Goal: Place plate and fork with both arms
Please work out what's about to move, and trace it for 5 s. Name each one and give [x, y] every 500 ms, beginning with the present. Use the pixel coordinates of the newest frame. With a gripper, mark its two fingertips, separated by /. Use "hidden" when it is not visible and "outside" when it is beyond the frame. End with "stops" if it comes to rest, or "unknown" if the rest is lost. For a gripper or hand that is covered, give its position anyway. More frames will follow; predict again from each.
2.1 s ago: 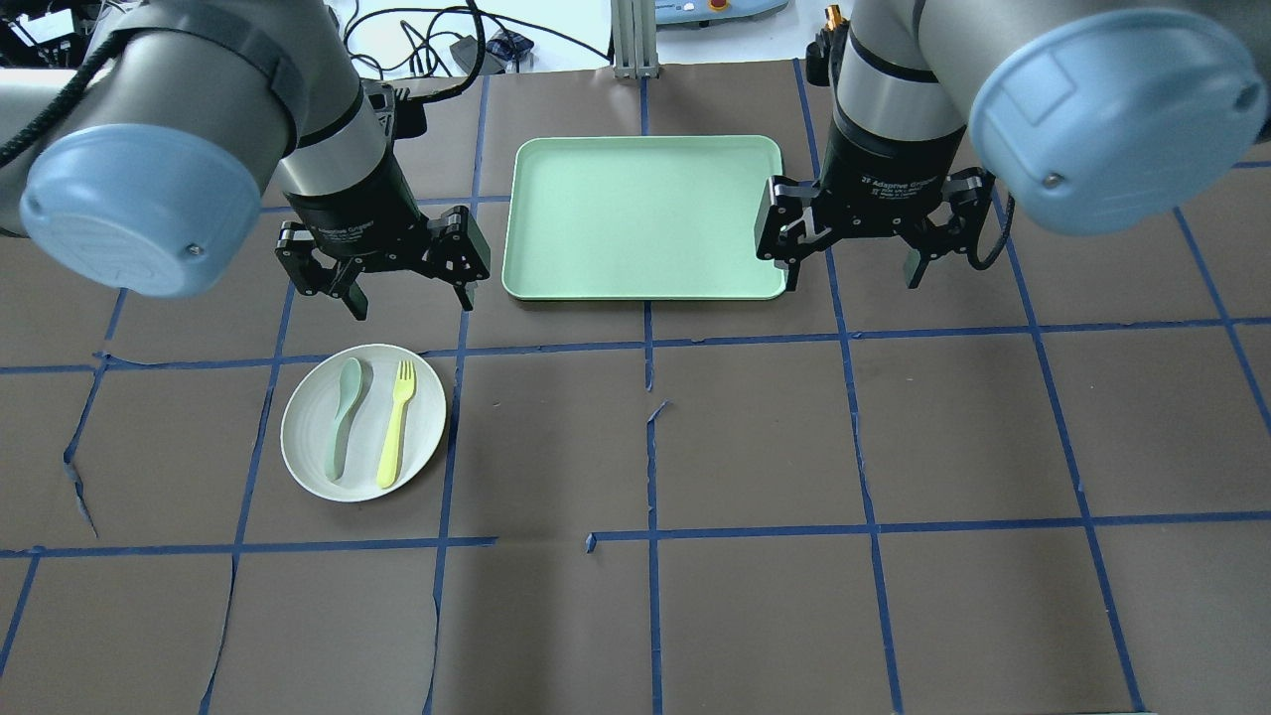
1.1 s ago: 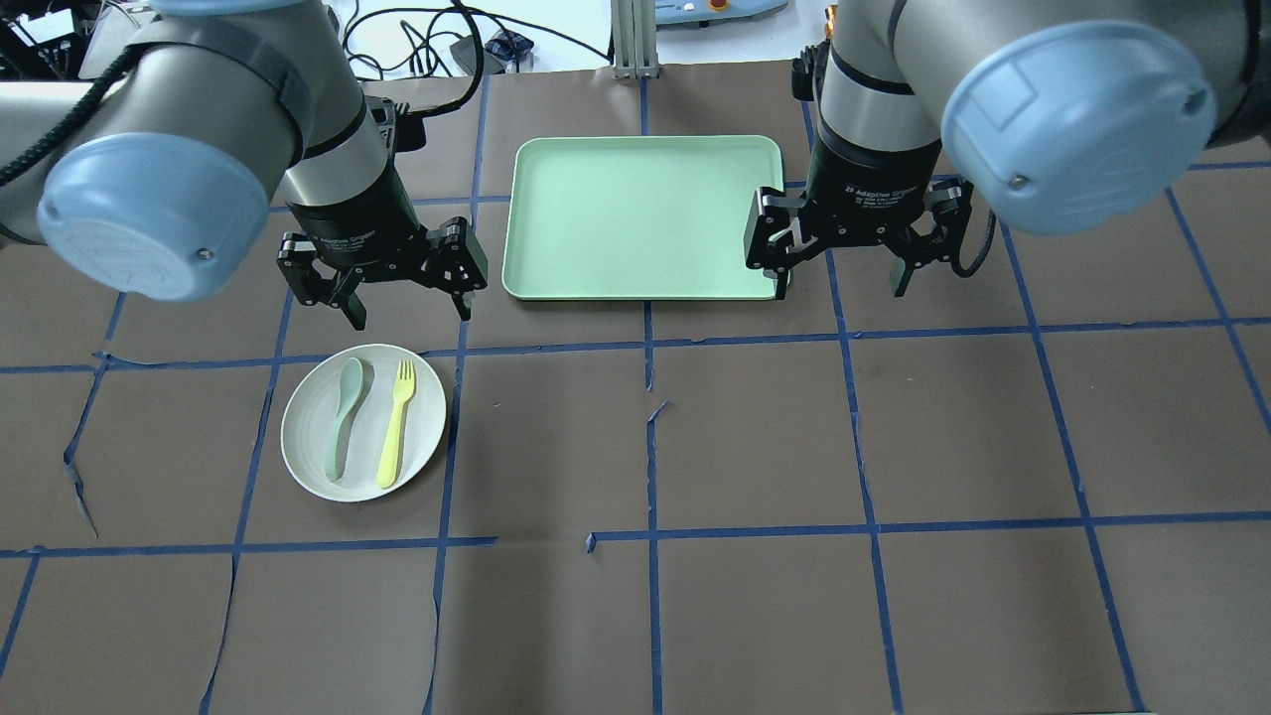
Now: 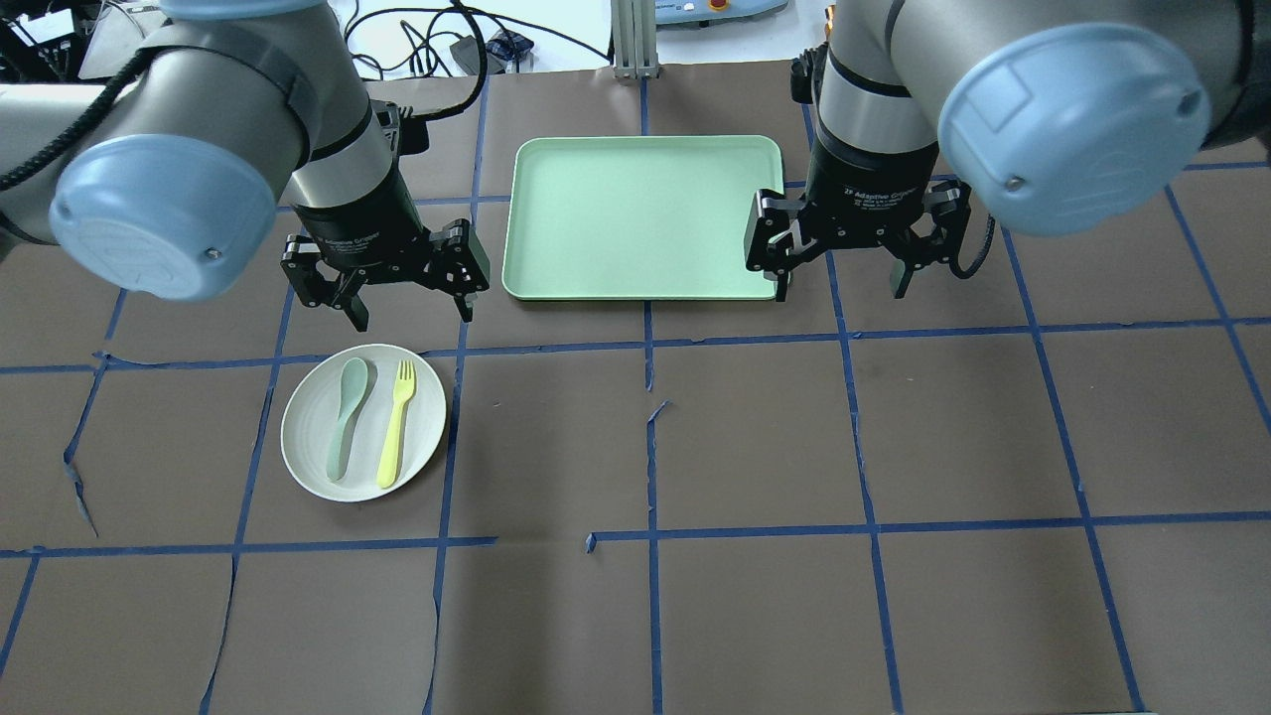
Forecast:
white round plate: [363, 421] [363, 421] [363, 421] [363, 421] [363, 421] [363, 421] [365, 419] [357, 391] [355, 348] [444, 256] [540, 207]
yellow plastic fork: [397, 423] [397, 423] [397, 423] [397, 423] [397, 423] [397, 423] [397, 419] [388, 393] [387, 348] [471, 254] [563, 206]
pale green spoon: [347, 415] [347, 415] [347, 415] [347, 415] [347, 415] [347, 415] [351, 411] [350, 385] [339, 347] [426, 256] [517, 208]
robot's left gripper: [370, 325]/[465, 315] [307, 336]/[397, 323] [234, 377]/[306, 368] [252, 421]/[310, 410] [270, 438]/[324, 429] [276, 441]/[321, 433] [295, 430]/[298, 429] [280, 403]/[283, 402] [271, 382]/[273, 380] [373, 278]/[375, 276] [478, 230]/[480, 229]
robot's right gripper: [785, 293]/[891, 290] [780, 297]/[885, 295] [778, 304]/[880, 303] [777, 315]/[878, 313] [781, 321]/[881, 318] stops

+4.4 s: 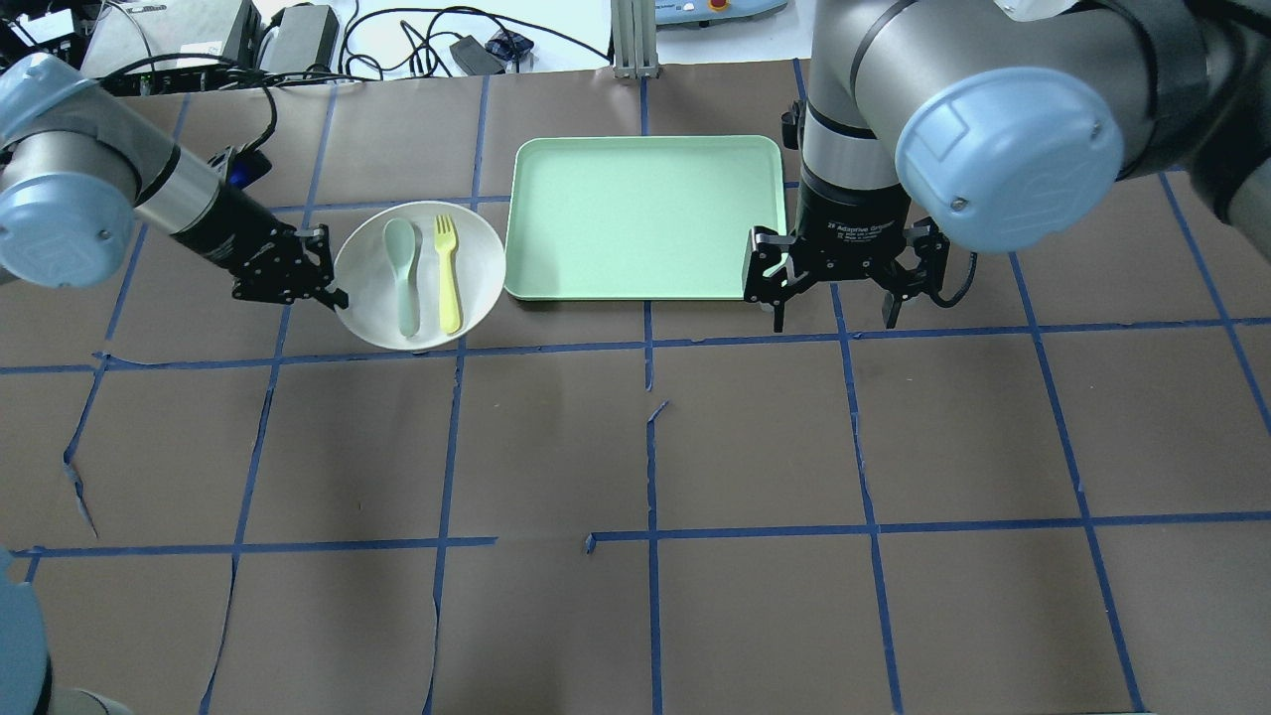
white round plate: [419, 274] [524, 207] [597, 208] [639, 215] [646, 224] stops
yellow plastic fork: [447, 272] [547, 205] [618, 207] [658, 215] [665, 225] stops
pale green spoon: [403, 274] [499, 208] [578, 207] [622, 213] stops
robot's left gripper: [344, 305]/[347, 304] [456, 237]/[458, 235] [538, 225]/[541, 224] [574, 241]/[576, 239] [577, 245]/[581, 243] [525, 234]/[574, 215] [418, 239]/[492, 234] [359, 256]/[445, 258] [349, 283]/[437, 286] [351, 288]/[439, 290] [354, 296]/[442, 298]
robot's right gripper: [783, 323]/[884, 320] [786, 325]/[887, 321] [786, 326]/[887, 322] [785, 328]/[885, 324] [785, 326]/[885, 323] [779, 294]/[878, 292] [750, 230]/[841, 233] [701, 188]/[780, 194] [666, 202]/[724, 208] [661, 211]/[703, 217] [655, 228]/[695, 234]

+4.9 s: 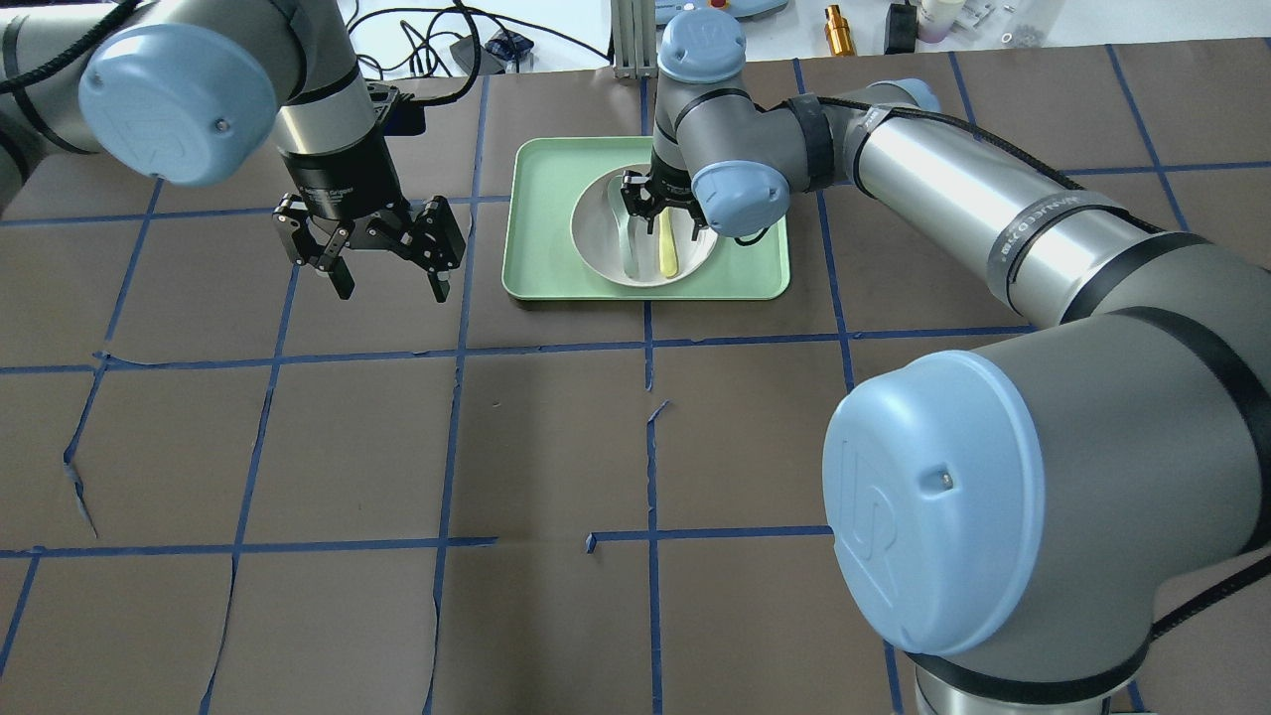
yellow plastic fork: [665, 226] [665, 226] [663, 221] [661, 216] [680, 211] [728, 208] [751, 211] [751, 219] stops
robot's right gripper: [655, 226]/[696, 232] [649, 241]/[688, 245] [652, 247]/[684, 251] [661, 245]/[670, 246] [662, 216]/[671, 217] [721, 211]/[730, 211] [755, 233]/[763, 233] [747, 238]/[755, 238] [746, 246]/[787, 246] [755, 217]/[825, 217] [792, 221]/[872, 216]

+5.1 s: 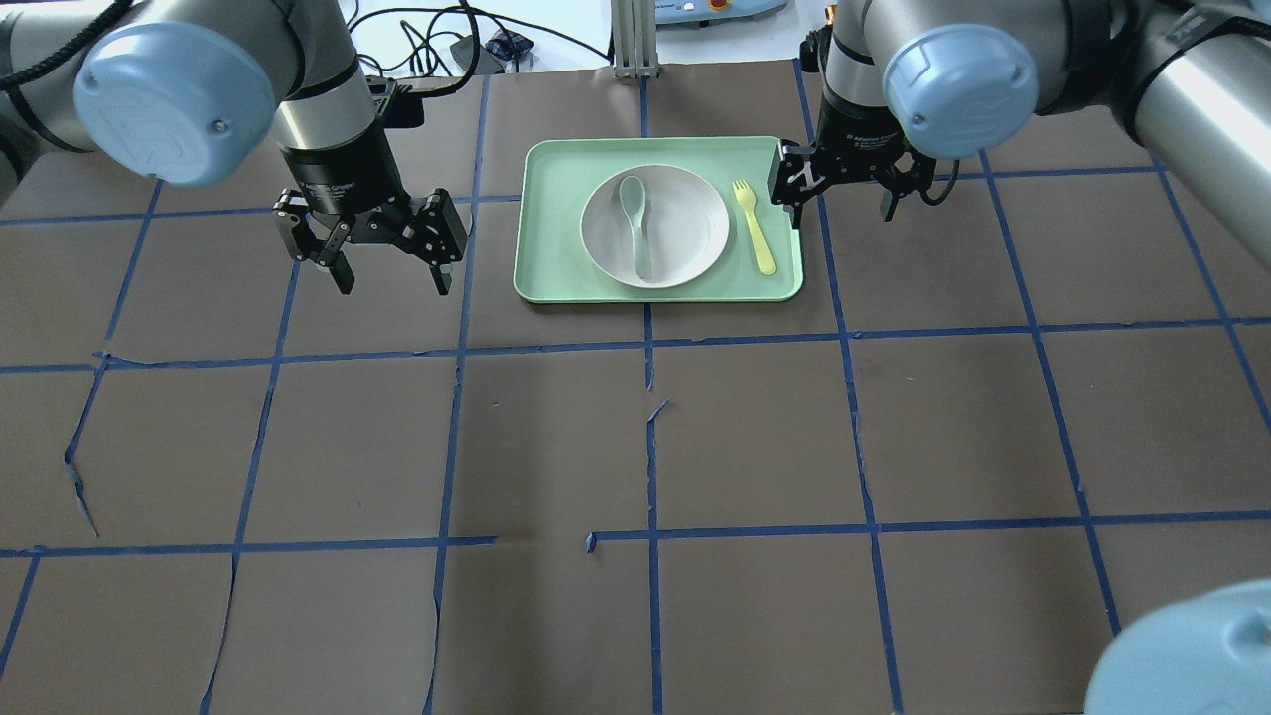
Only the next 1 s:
robot's left gripper: [354, 291]/[443, 291] [360, 270]/[455, 261] [380, 258]/[472, 248]
robot's right gripper: [799, 223]/[881, 216] [809, 236]/[906, 226] [801, 240]/[902, 228]

